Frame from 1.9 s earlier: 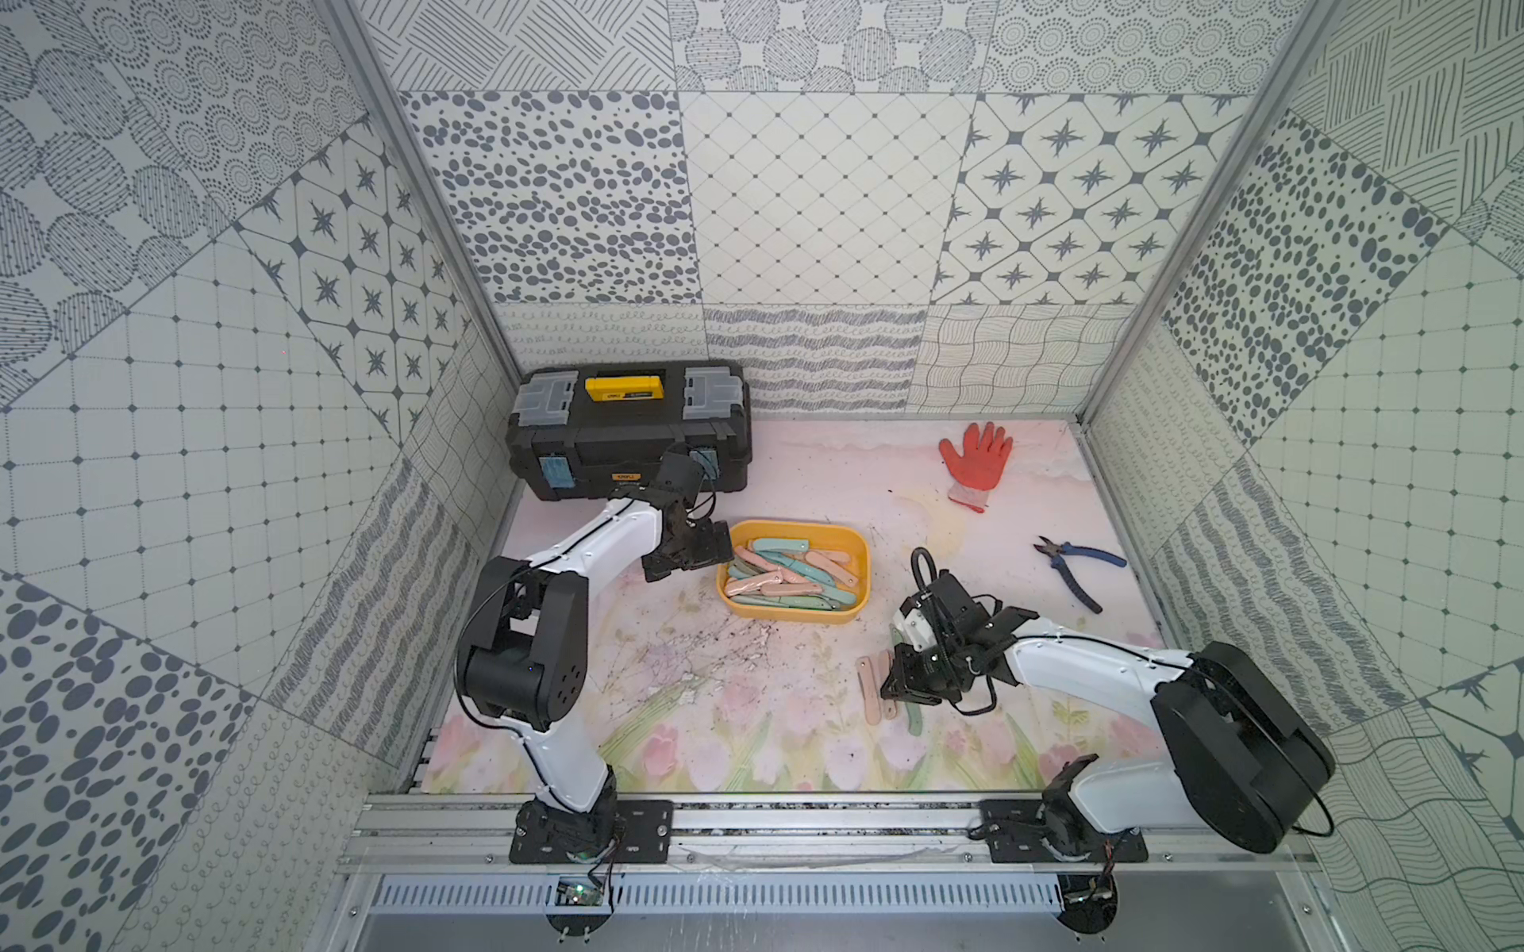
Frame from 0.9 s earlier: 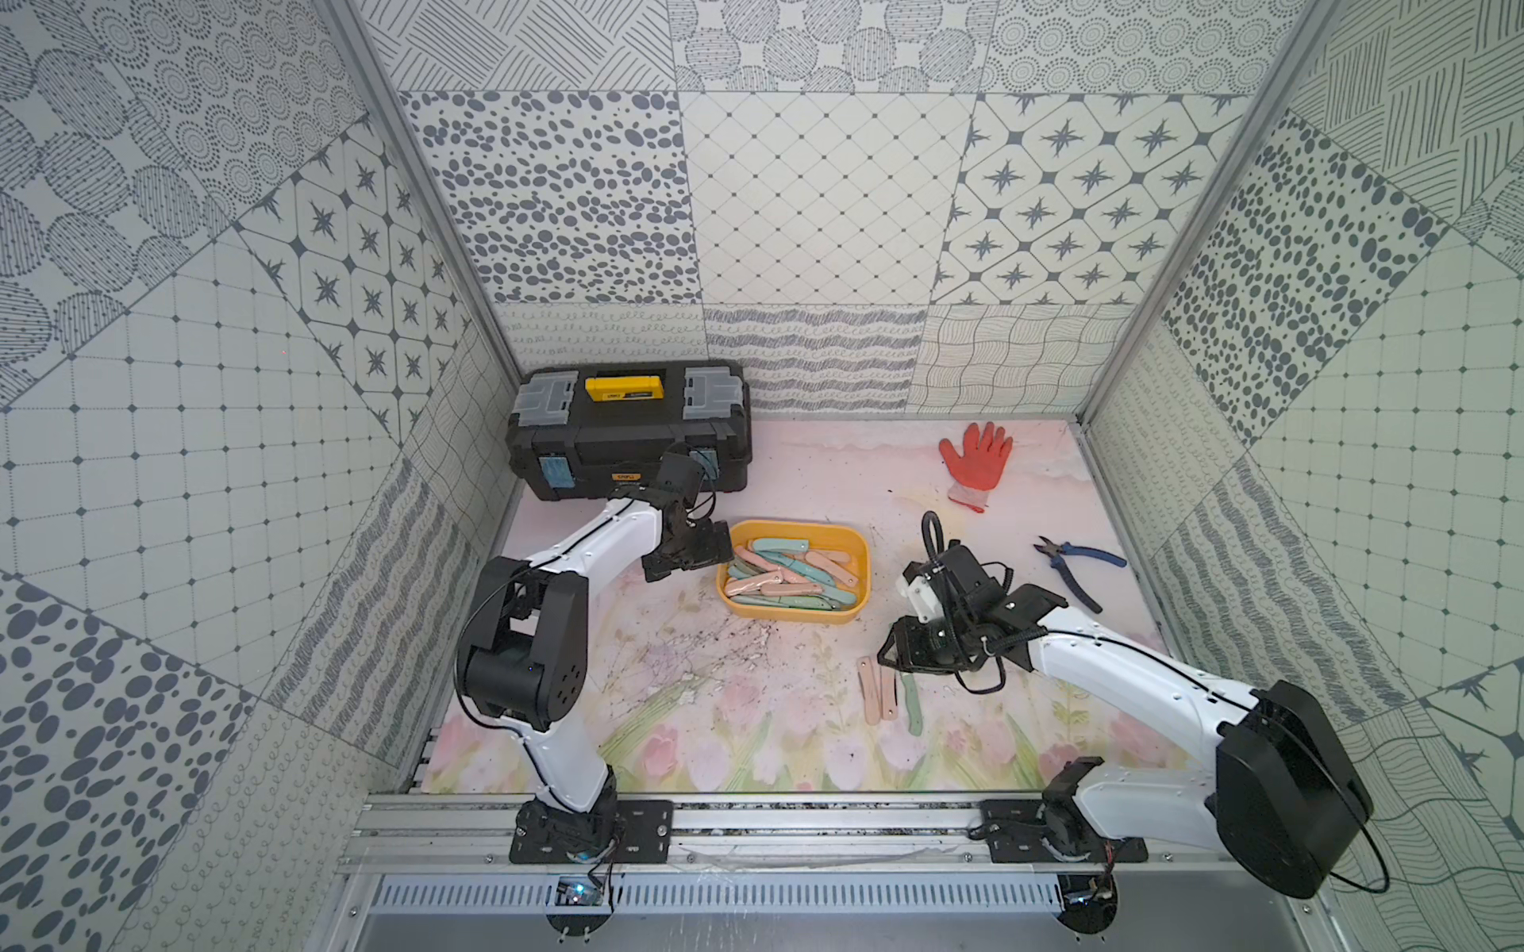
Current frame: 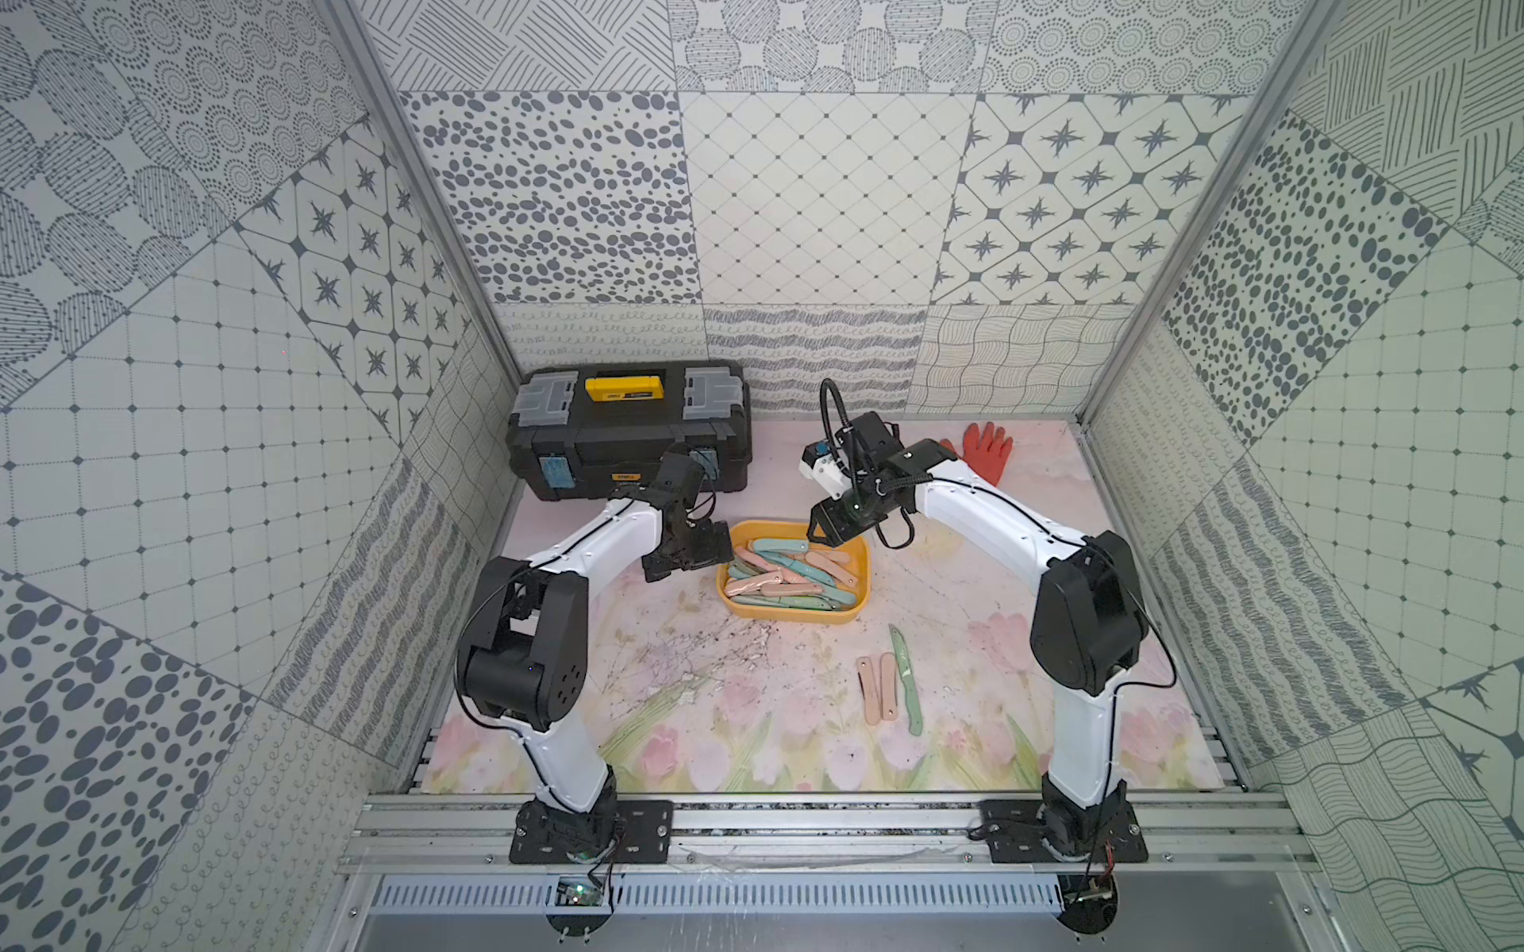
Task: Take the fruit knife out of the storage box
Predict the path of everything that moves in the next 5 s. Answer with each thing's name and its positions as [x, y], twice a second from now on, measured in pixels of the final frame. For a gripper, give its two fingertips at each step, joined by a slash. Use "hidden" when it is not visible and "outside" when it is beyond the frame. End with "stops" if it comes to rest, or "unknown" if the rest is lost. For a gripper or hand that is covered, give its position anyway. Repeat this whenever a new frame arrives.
pink folding fruit knife: [831, 566] [831, 566] [831, 566] [833, 566] [832, 566] [829, 560] [825, 546] [836, 570] [844, 630] [850, 683] [846, 690]
robot's right gripper: [809, 539]/[827, 529] [808, 566]/[824, 555] [818, 572]/[835, 559] [819, 570]/[833, 561] [821, 568]/[829, 563] [820, 566]/[827, 561] [813, 542]/[821, 538] [828, 560]/[837, 557] [839, 643]/[849, 641] [837, 680]/[847, 678] [834, 685]/[844, 683]

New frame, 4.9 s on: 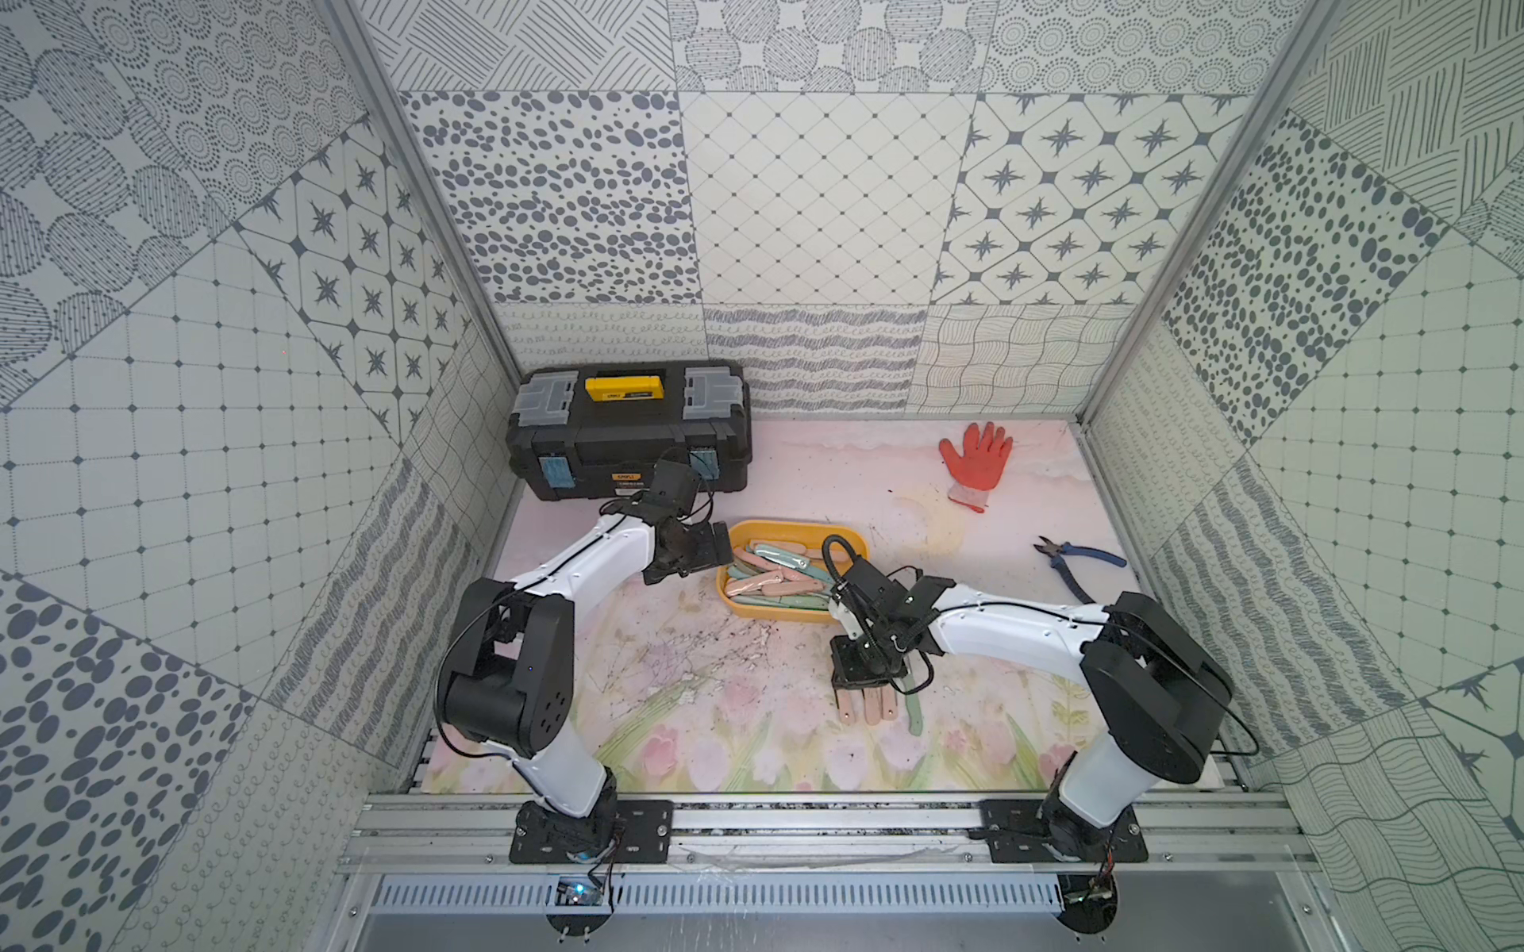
robot's right gripper: [834, 685]/[844, 684] [842, 687]/[851, 686] [840, 689]/[853, 687] [837, 693]/[875, 689] [814, 651]/[848, 643] [815, 560]/[842, 550] [792, 546]/[808, 532] [783, 565]/[797, 549] stops

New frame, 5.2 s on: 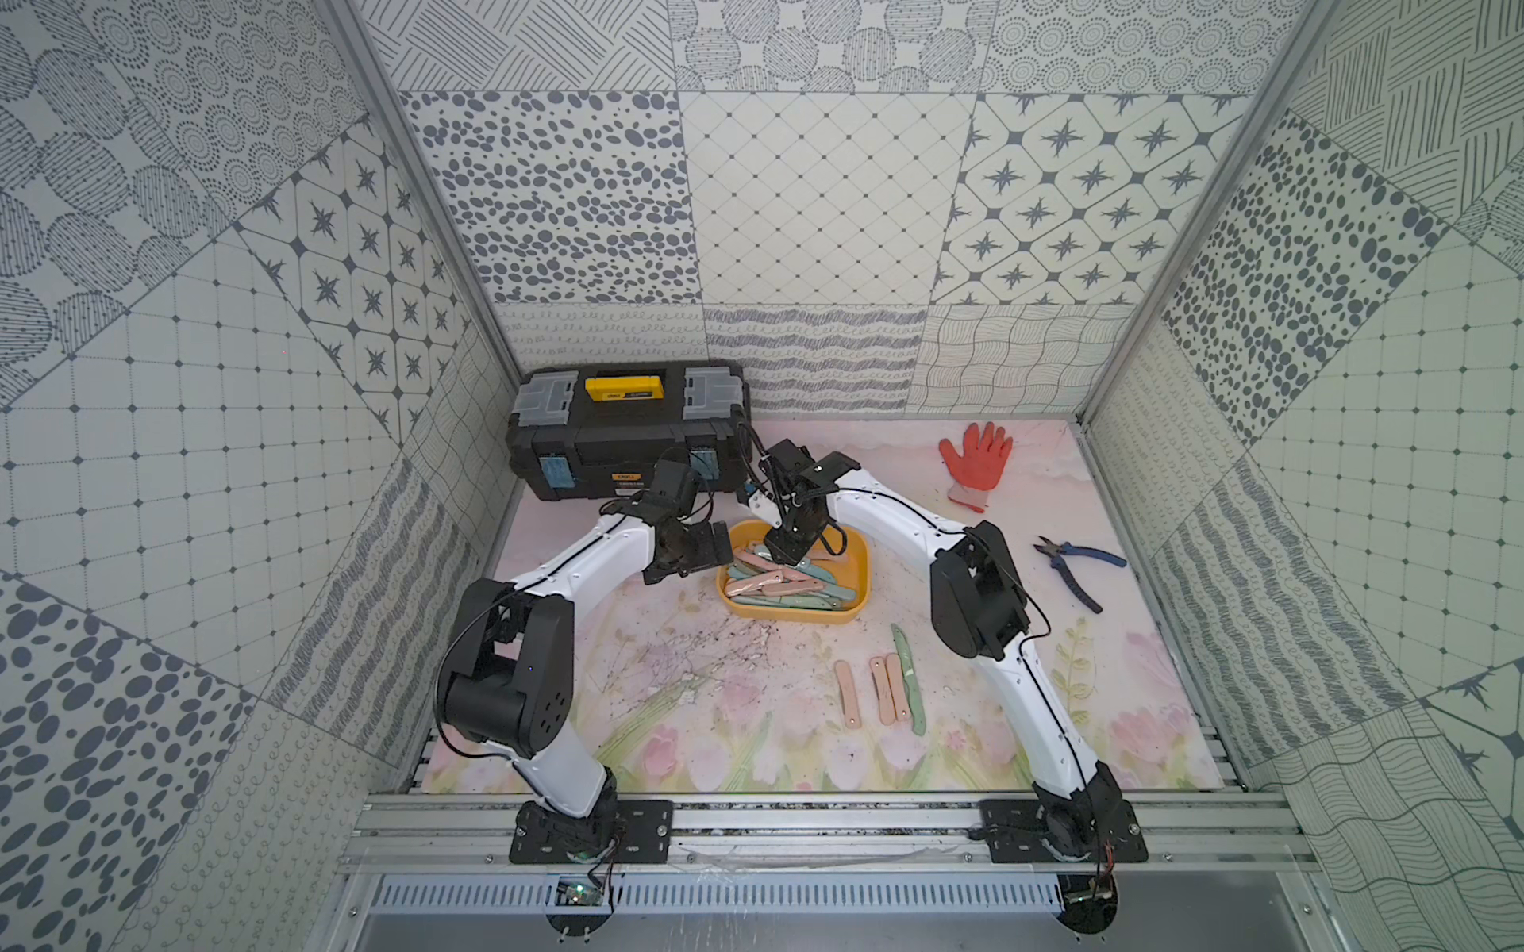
teal folding fruit knife: hidden hidden hidden hidden [774, 555] [774, 555] [776, 554] [781, 552] [797, 550] [860, 590] [913, 655]
robot's right gripper: [775, 562]/[787, 547] [780, 582]/[796, 562] [779, 574]/[787, 564] [776, 576]/[790, 562] [773, 563]/[778, 558] [771, 568]/[782, 559] [772, 568]/[780, 561] [779, 568]/[787, 561] [793, 558]/[802, 551] [856, 597]/[867, 592] [908, 667]/[920, 666]

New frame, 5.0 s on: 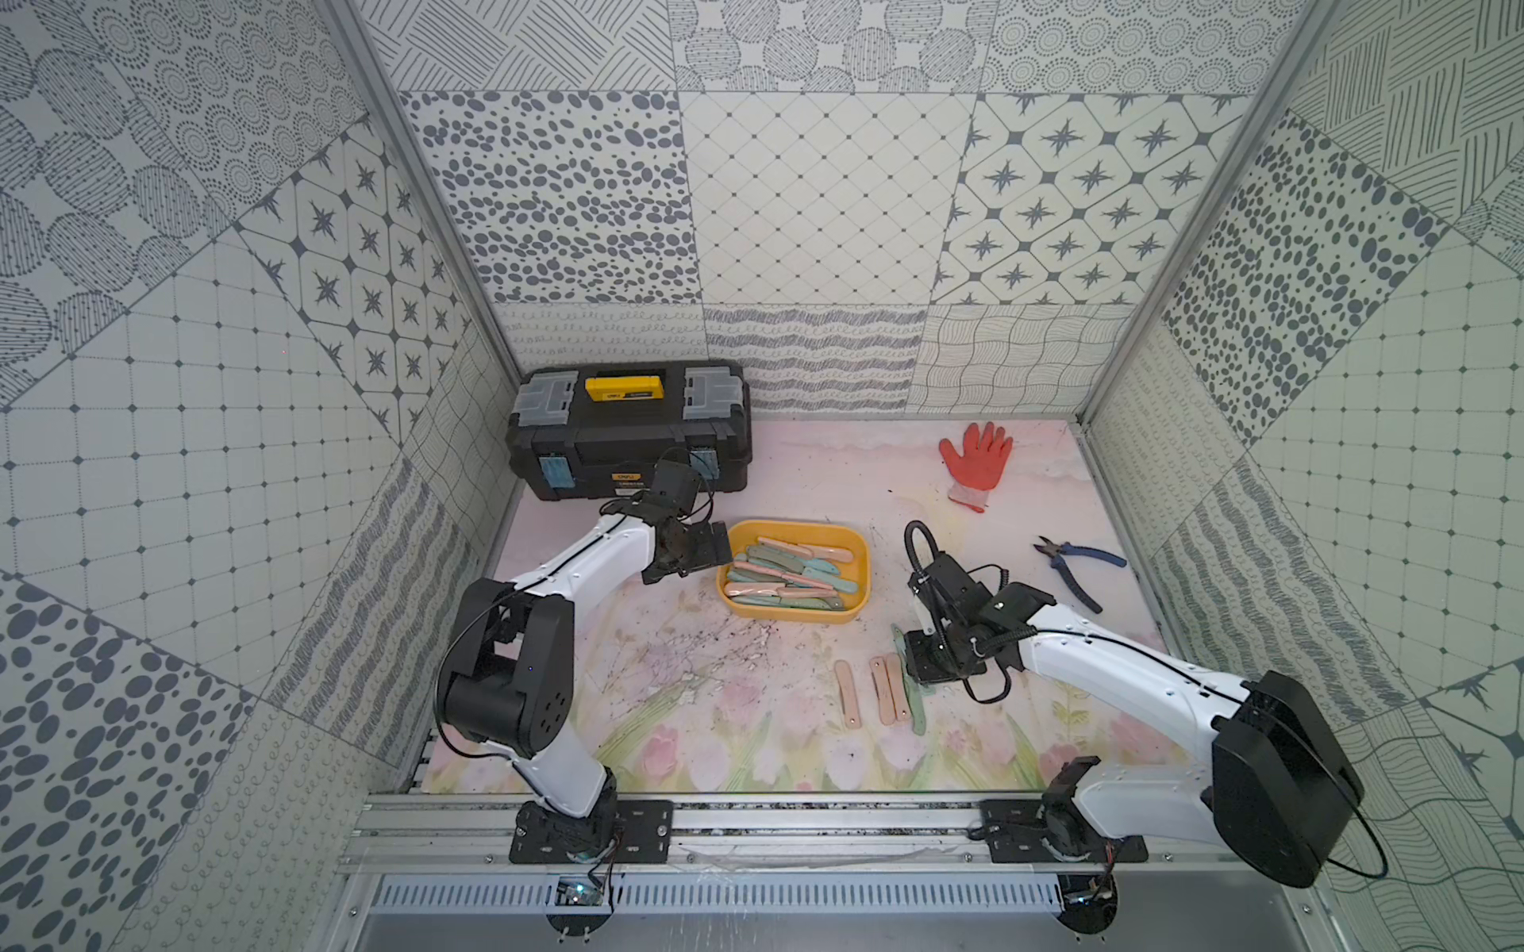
robot's right gripper: [909, 669]/[921, 668] [923, 679]/[937, 679] [922, 687]/[936, 687] [917, 686]/[946, 687] [908, 624]/[937, 623] [836, 543]/[864, 530] [795, 539]/[817, 523] [779, 552]/[799, 536] [778, 555]/[797, 539] [785, 555]/[797, 546] [786, 553]/[791, 550]

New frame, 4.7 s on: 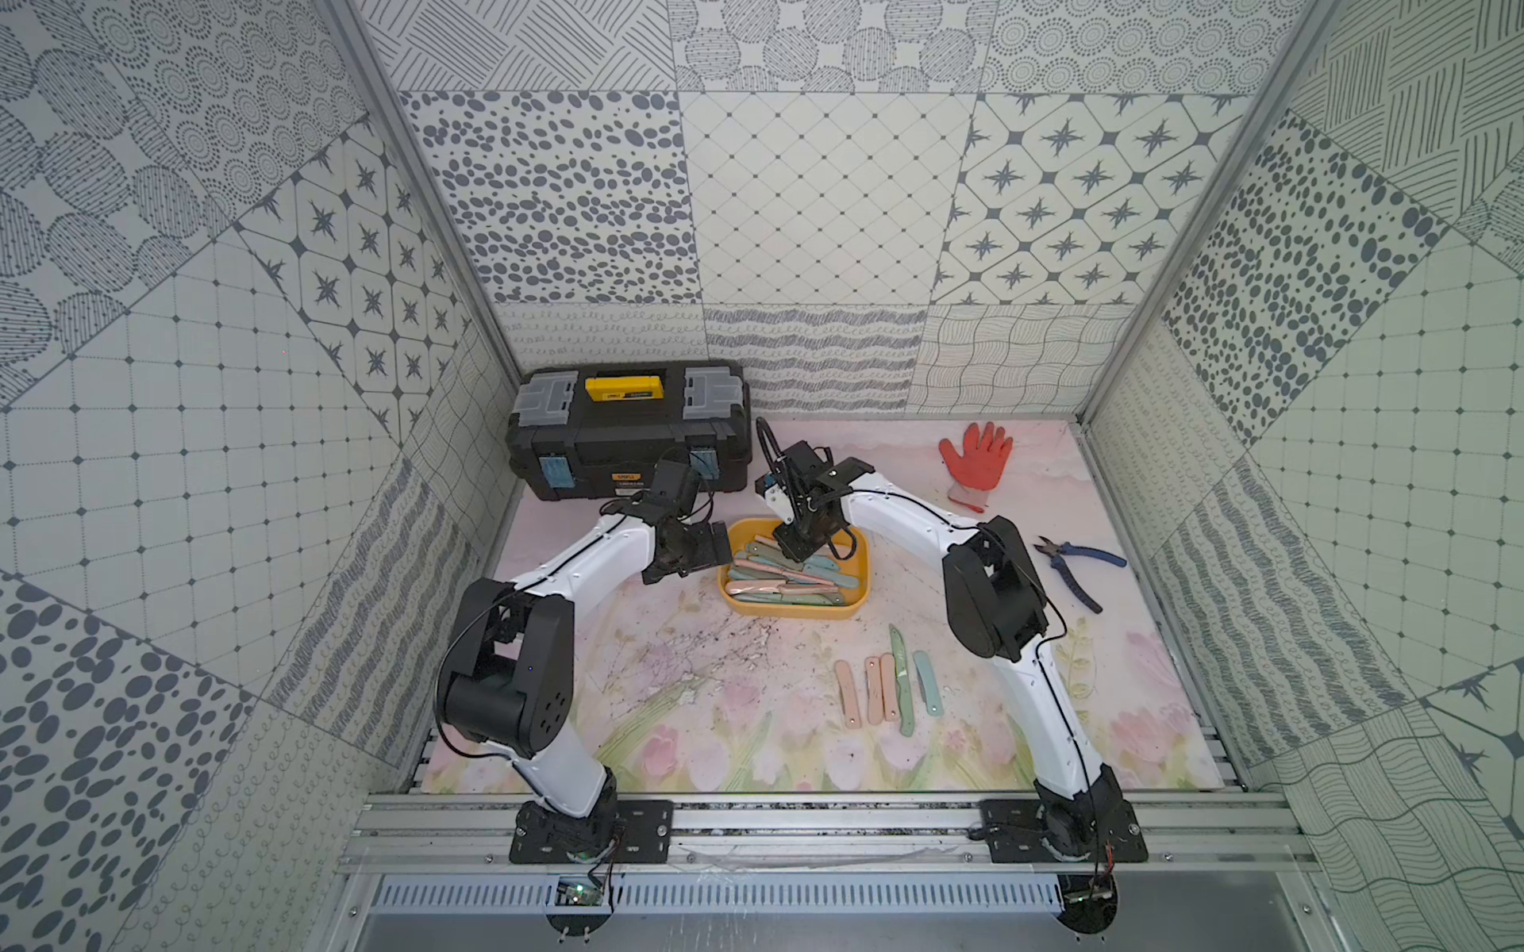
pink folding fruit knife: [814, 550] [802, 546] [793, 532] [790, 519] [813, 525] [862, 574] [925, 624] [948, 652] [961, 676] [966, 684] [969, 685]
robot's left gripper: [672, 562]/[725, 549] [672, 562]/[725, 549] [672, 562]/[725, 549] [671, 567]/[725, 557] [665, 592]/[720, 581] [668, 600]/[724, 590] [670, 600]/[726, 591] [672, 595]/[728, 585] stops
robot's right gripper: [786, 554]/[794, 548] [786, 553]/[790, 550] [786, 547]/[790, 544] [783, 528]/[787, 525] [807, 525]/[813, 522] [868, 579]/[874, 578] [913, 618]/[919, 619] [957, 669]/[961, 672] [950, 673]/[954, 678] [953, 692]/[966, 704] [963, 684]/[990, 704]

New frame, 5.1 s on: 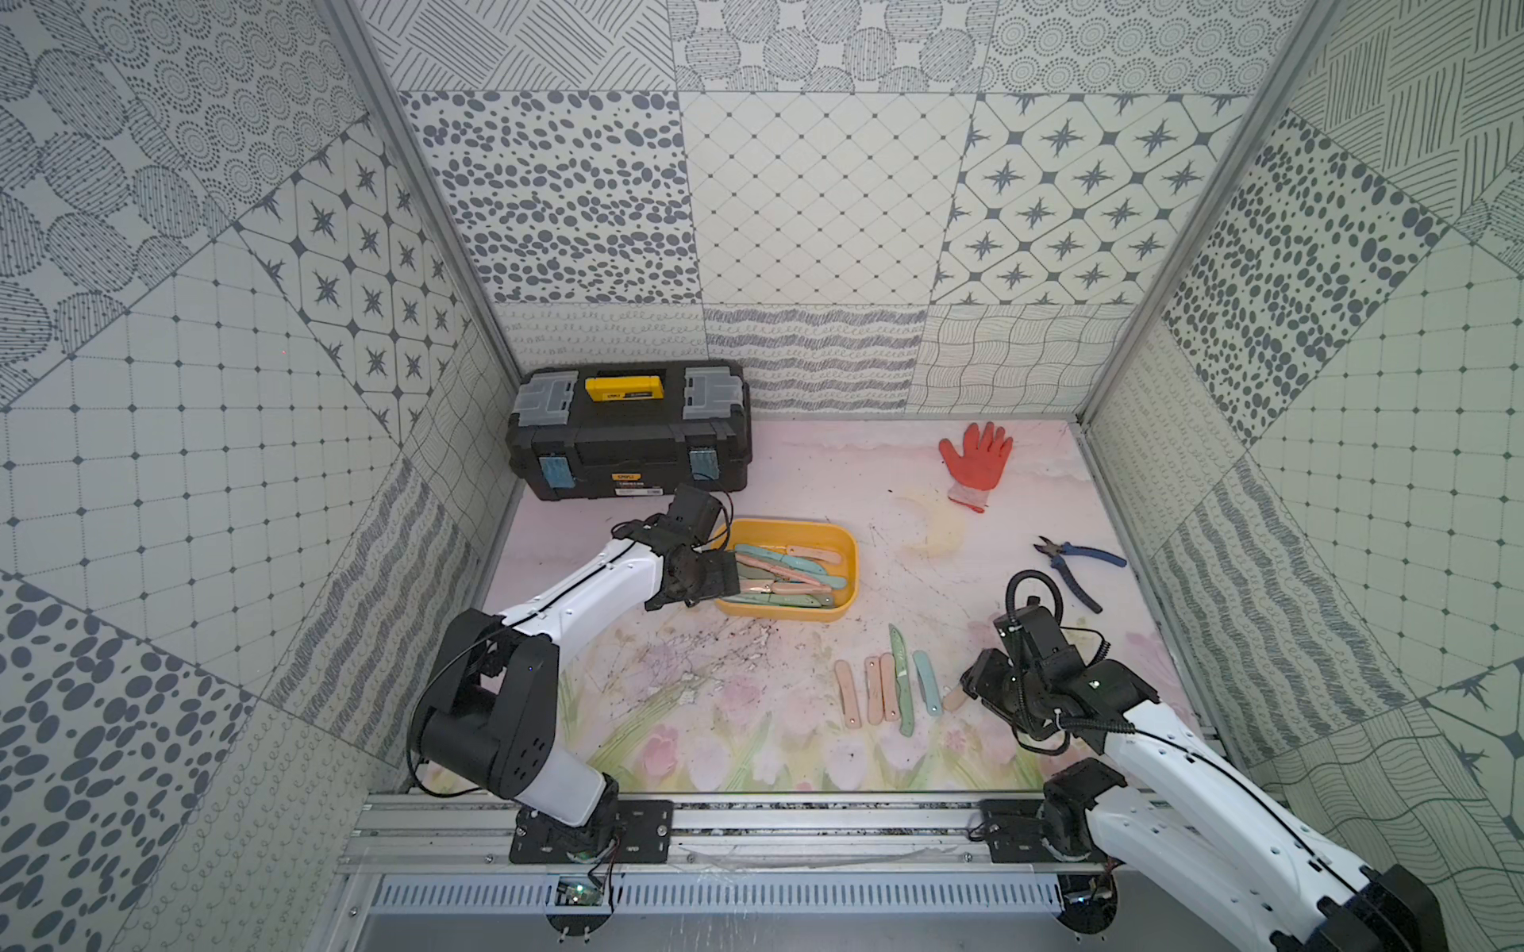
robot's right gripper: [965, 678]/[993, 699] [957, 670]/[987, 687] [931, 645]/[959, 659] [950, 656]/[981, 671] [932, 667]/[961, 682] [941, 632]/[971, 647] [838, 534]/[863, 532] [778, 565]/[796, 551] [773, 569]/[790, 553] [773, 578]/[788, 563] [777, 576]/[782, 571]

